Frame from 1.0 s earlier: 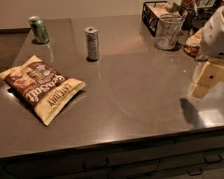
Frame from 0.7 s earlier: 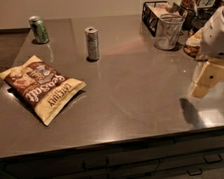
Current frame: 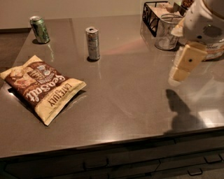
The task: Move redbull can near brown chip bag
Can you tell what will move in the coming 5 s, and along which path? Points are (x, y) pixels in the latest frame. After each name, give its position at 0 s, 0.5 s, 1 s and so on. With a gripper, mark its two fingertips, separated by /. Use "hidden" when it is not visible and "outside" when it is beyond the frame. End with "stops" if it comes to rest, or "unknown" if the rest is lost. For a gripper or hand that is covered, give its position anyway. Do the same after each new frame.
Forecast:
silver Red Bull can: (93, 44) (93, 44) (93, 44) (93, 44) (93, 44) (93, 44) (92, 43) (88, 43) (79, 45) (72, 51) (70, 56)
robot gripper: (173, 84)/(172, 72) (146, 68)/(145, 57) (118, 59)/(120, 47) (95, 54)/(100, 41) (80, 51)/(91, 38) (79, 49)/(90, 37) (82, 46)/(89, 38) (81, 43)/(85, 38) (72, 45)/(77, 40) (65, 51)/(69, 46) (62, 56)/(67, 50)

